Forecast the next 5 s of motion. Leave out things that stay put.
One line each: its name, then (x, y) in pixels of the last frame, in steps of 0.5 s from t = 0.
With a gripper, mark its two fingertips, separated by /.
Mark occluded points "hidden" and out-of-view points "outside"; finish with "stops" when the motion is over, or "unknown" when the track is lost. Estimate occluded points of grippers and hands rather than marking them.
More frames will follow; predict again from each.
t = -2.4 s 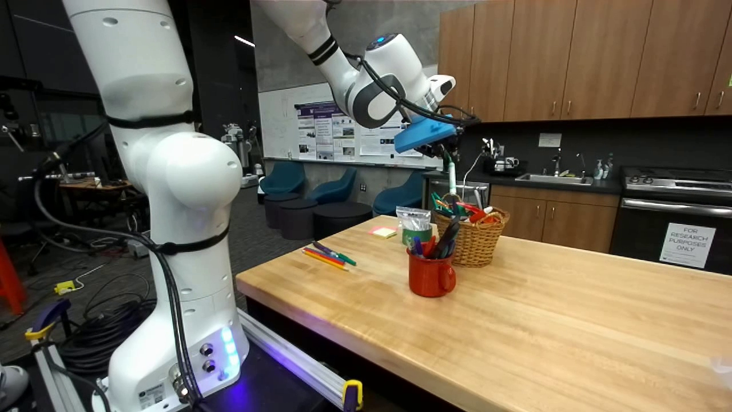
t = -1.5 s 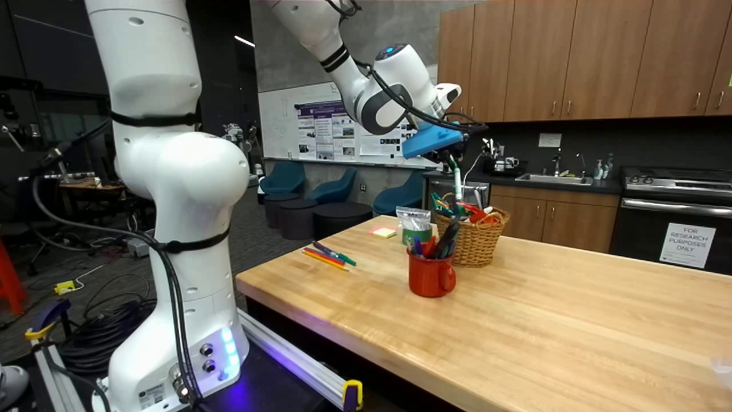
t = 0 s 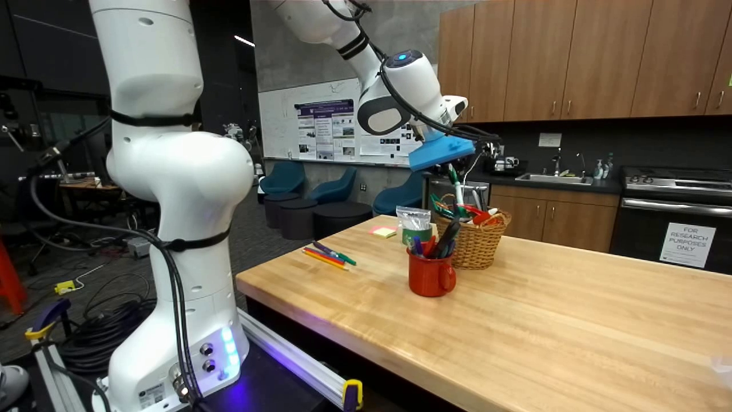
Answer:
white marker with green cap: (459, 190) (460, 197) (462, 205) (461, 207) hidden hidden hidden hidden hidden hidden hidden
gripper: (460, 182)/(454, 184) (460, 186)/(454, 187) (466, 189)/(447, 193) (471, 185)/(438, 192) (461, 187)/(429, 194) (463, 201)/(433, 210) (471, 203)/(439, 211) (459, 185)/(428, 192) (451, 193)/(422, 198) (463, 205)/(433, 209) (471, 212)/(441, 215)

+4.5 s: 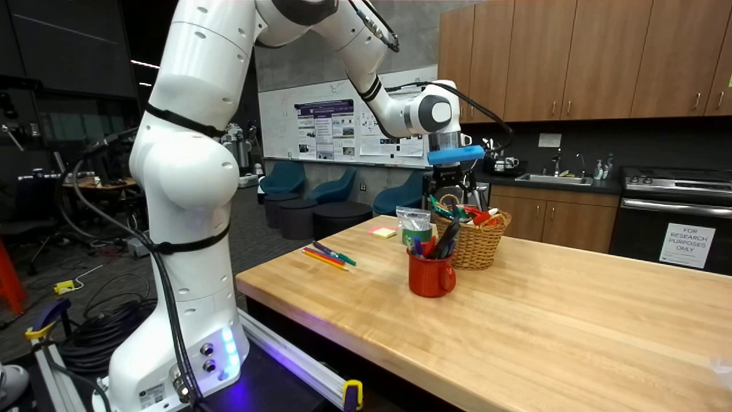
gripper: (464, 205)/(434, 209) (471, 213)/(441, 215) (474, 222)/(444, 222) (471, 231)/(442, 230) (464, 232)/(450, 232) (458, 224)/(457, 224) (454, 220)/(447, 220) (446, 222)/(426, 221) (447, 227)/(419, 225) (445, 231)/(422, 229) (436, 230)/(430, 229)

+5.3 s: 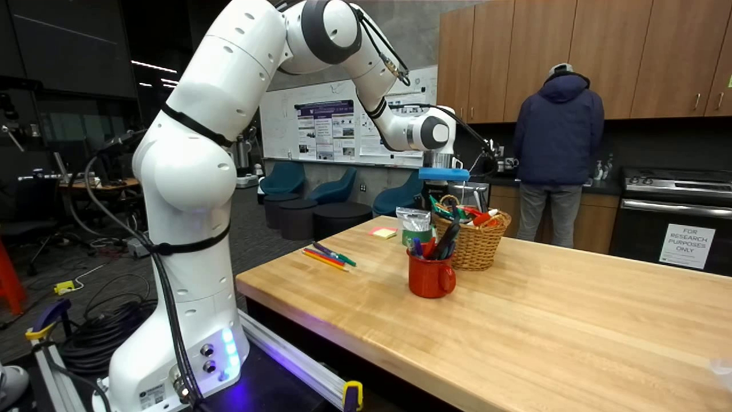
white marker with green cap: hidden (429, 212) (433, 200) (439, 184) (449, 174) (461, 167) (454, 172) (445, 182) (441, 188) (448, 189) (459, 190)
gripper: (434, 227)/(429, 227) (431, 216)/(426, 216) (435, 202)/(431, 202) (441, 182)/(437, 183) (450, 168)/(445, 169) (464, 154)/(459, 156) (458, 154)/(453, 156) (451, 164)/(446, 166) (450, 168)/(445, 170) (455, 171)/(450, 172) (462, 172)/(457, 174)

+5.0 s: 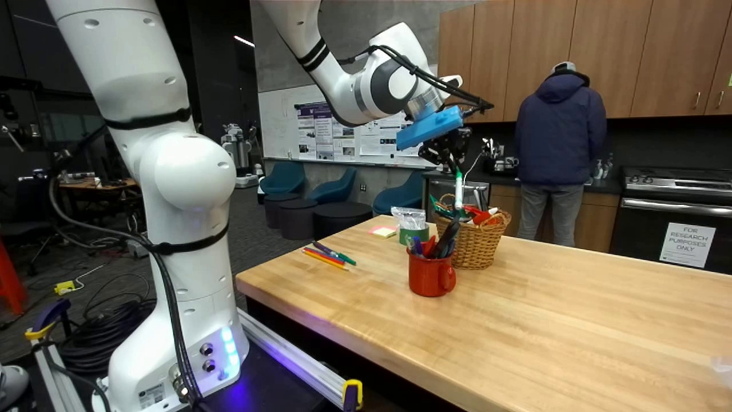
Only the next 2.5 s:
gripper: (462, 172)/(457, 174) (458, 177)/(453, 179) (463, 184)/(457, 185) (469, 182)/(449, 187) (463, 168)/(431, 176) (436, 162)/(407, 164)

